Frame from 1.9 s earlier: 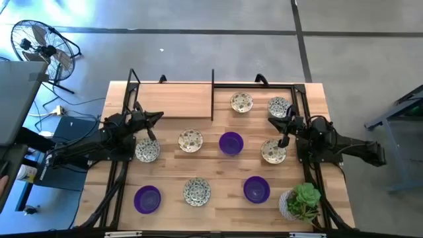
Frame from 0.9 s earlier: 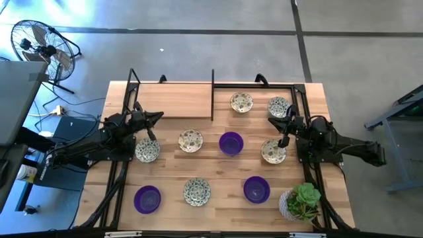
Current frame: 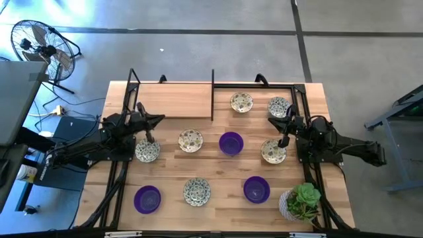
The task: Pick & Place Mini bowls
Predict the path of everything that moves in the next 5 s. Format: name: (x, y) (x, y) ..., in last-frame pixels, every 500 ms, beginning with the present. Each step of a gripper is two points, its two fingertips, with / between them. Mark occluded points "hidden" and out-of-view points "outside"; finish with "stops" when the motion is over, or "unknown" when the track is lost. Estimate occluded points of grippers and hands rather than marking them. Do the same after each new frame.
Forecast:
robot's left gripper: (165, 117)/(165, 117) (165, 119)/(165, 119) (171, 119)/(171, 119) (169, 125)/(169, 125) (162, 140)/(162, 141) (155, 154)/(159, 159) (155, 151)/(158, 157) (154, 152)/(158, 157) (155, 154)/(160, 161) (154, 157)/(156, 159) (165, 150)/(165, 150)

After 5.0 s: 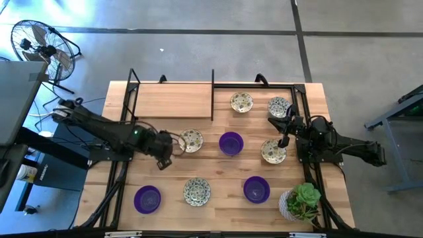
robot's left gripper: (165, 150)/(165, 150) (172, 116)/(172, 117) (173, 104)/(174, 104) (173, 100)/(173, 100) (175, 99)/(175, 100) (175, 99)/(176, 100) (176, 100)/(176, 101) (180, 97)/(180, 98) (177, 94)/(177, 94) (191, 117)/(191, 117) (201, 142)/(201, 142)

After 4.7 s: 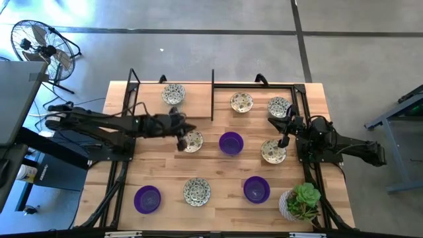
robot's left gripper: (197, 128)/(197, 128) (204, 145)/(204, 145) (198, 140)/(198, 140) (198, 134)/(198, 134) (198, 134)/(198, 134) (198, 136)/(198, 136) (198, 137)/(198, 137) (197, 139)/(197, 139) stops
robot's right gripper: (268, 119)/(268, 119) (268, 119)/(268, 119) (268, 119)/(268, 119) (269, 119)/(269, 119) (264, 125)/(264, 125) (268, 140)/(268, 139) (278, 155)/(284, 153) (278, 166)/(284, 165) (279, 167)/(286, 165) (278, 157)/(287, 156) (276, 153)/(282, 153)

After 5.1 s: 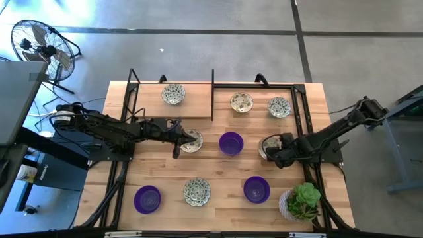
cream floral mini bowl: (271, 149) (262, 147) (251, 144) (231, 139) (215, 135) (213, 135) stops
robot's left gripper: (196, 141)/(196, 141) (196, 141)/(196, 141) (203, 140)/(203, 141) (206, 138)/(204, 147) (207, 140)/(204, 147) (208, 138)/(205, 145) (205, 142)/(204, 144) (203, 142)/(202, 143) (202, 142)/(201, 144) (205, 143)/(202, 150) (207, 149)/(206, 150)
robot's right gripper: (274, 153)/(280, 153) (271, 150)/(271, 150) (259, 136)/(259, 136) (233, 127)/(233, 127) (220, 128)/(220, 128) (216, 129)/(217, 128) (214, 128)/(214, 127) stops

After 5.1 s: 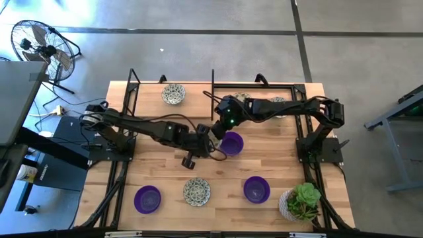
cream floral mini bowl: (210, 136) (198, 134) hidden hidden hidden hidden hidden hidden hidden (149, 95) (149, 95)
robot's left gripper: (206, 149)/(206, 150) (198, 144)/(198, 145) (184, 132)/(185, 132) (163, 112)/(163, 112) (156, 102)/(157, 102) (155, 100)/(155, 100) (157, 98)/(158, 98) (158, 98)/(159, 99) (157, 97)/(160, 100) (156, 93)/(160, 98) (162, 92)/(162, 92)
robot's right gripper: (212, 129)/(213, 129) (219, 125)/(221, 121) (234, 127)/(234, 127) (236, 132)/(236, 132) (236, 132)/(236, 132) (235, 131)/(235, 131) (235, 131)/(235, 131) (235, 131)/(235, 131) (235, 131)/(235, 131) (235, 131)/(235, 131) (235, 127)/(235, 126)

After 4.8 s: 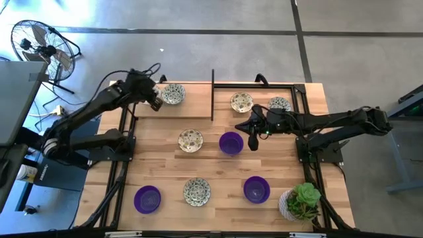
purple mini bowl: (231, 143) (231, 143) (231, 143) (231, 143) (231, 143) (230, 144) (223, 142) (213, 140) (209, 140) stops
robot's left gripper: (155, 90)/(158, 93) (176, 107)/(176, 108) (181, 118)/(181, 118) (182, 120)/(182, 120) (184, 124)/(184, 124) (185, 127)/(185, 127) (186, 133)/(186, 133) (194, 139)/(193, 143) (201, 144)/(199, 151) stops
robot's right gripper: (235, 127)/(235, 127) (240, 129)/(240, 128) (240, 153)/(241, 147) (239, 158)/(238, 152) (238, 154)/(236, 149) (237, 154)/(237, 154) (229, 153)/(229, 153) (217, 150)/(217, 150) (215, 152)/(215, 152) stops

